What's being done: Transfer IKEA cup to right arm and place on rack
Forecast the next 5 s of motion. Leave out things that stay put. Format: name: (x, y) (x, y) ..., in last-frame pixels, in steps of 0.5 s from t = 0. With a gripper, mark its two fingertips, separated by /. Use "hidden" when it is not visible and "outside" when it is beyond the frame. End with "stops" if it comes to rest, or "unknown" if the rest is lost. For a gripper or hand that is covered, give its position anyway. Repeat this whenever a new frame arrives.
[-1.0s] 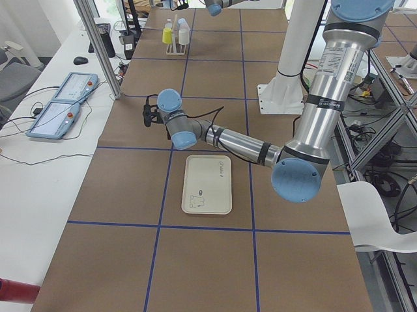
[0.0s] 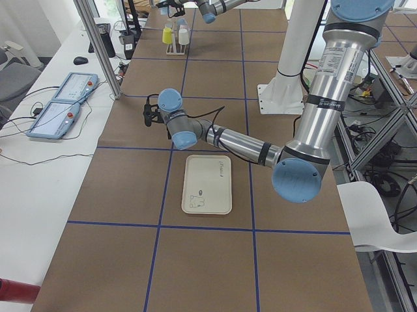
light blue cup: (164, 10) (165, 12) (166, 15) (167, 18) (168, 20) stops
robot's left gripper: (171, 135)/(170, 116) (171, 134)/(171, 116) (171, 134)/(171, 116) (171, 134)/(171, 116) (171, 134)/(171, 116) (171, 134)/(171, 116) (171, 134)/(170, 115) (169, 133)/(169, 114) (166, 135)/(166, 117) (155, 158)/(160, 139) (161, 191)/(168, 171)
robot's right gripper: (167, 6)/(160, 8) (167, 8)/(161, 10) (168, 10)/(162, 12) (168, 11)/(162, 13) (169, 11)/(162, 13) (170, 11)/(162, 14) (169, 11)/(160, 14) (170, 14)/(160, 11) (177, 16)/(167, 8) (182, 17)/(174, 9) (185, 16)/(180, 9)

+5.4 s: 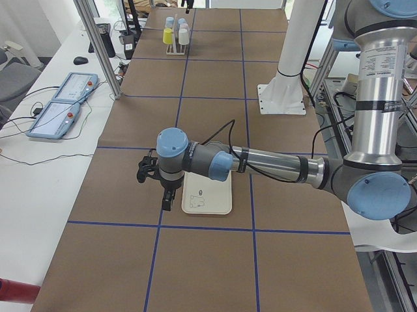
robot's left gripper: (170, 208)/(176, 187) (199, 228)/(203, 205) (202, 228)/(205, 204) (203, 225)/(206, 200) (210, 231)/(213, 206) stops
robot's right gripper: (188, 15)/(184, 8) (192, 12)/(189, 6) (203, 8)/(200, 3) (215, 5)/outside (222, 6)/(220, 1) (222, 7)/(221, 2) (222, 6)/(220, 1) (221, 7)/(220, 2) (220, 7)/(219, 2) stops

